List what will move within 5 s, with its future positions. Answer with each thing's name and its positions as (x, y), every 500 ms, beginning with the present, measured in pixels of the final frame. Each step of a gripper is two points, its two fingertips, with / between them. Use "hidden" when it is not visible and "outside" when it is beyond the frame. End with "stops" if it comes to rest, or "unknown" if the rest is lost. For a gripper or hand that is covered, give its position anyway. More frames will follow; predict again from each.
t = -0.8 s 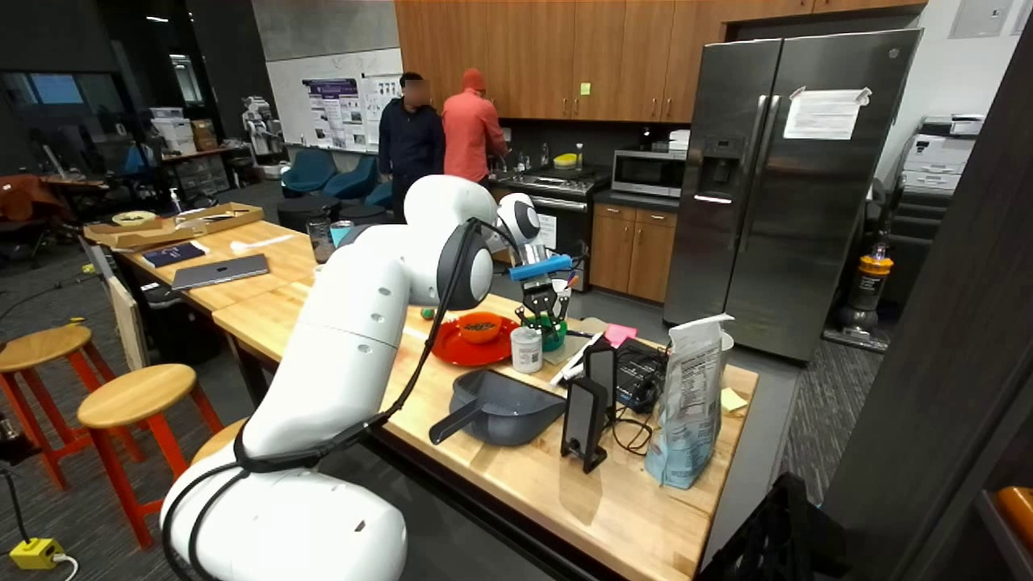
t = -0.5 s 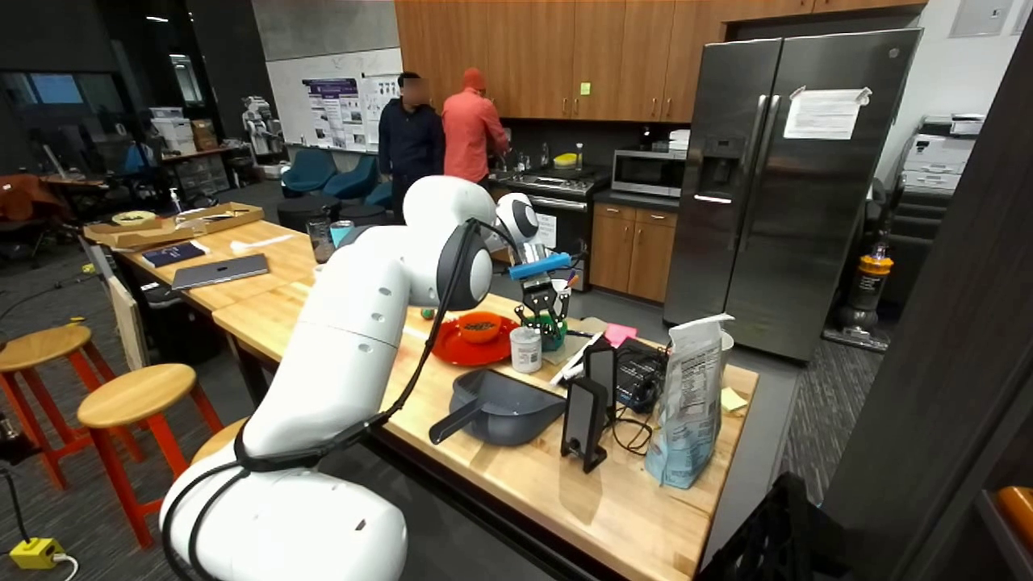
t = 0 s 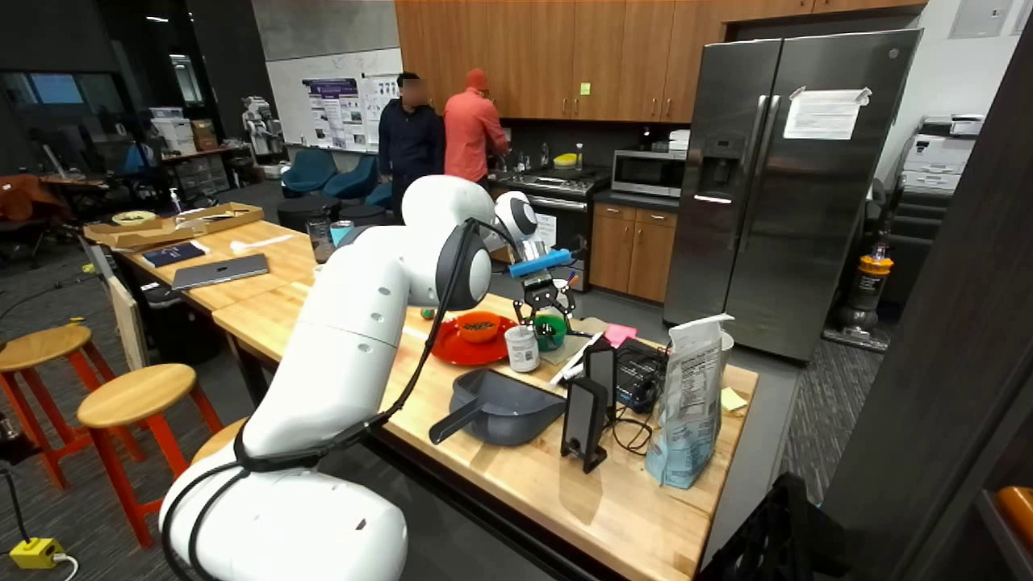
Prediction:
gripper: (568, 330)/(540, 339) (568, 317)/(534, 329) (570, 297)/(537, 312) (567, 270)/(534, 287) (546, 237)/(514, 256) (524, 213)/(491, 231) (494, 214)/(460, 229) (461, 261)/(426, 265) (449, 307)/(413, 302) (446, 320)/(411, 312) (447, 319)/(412, 311)

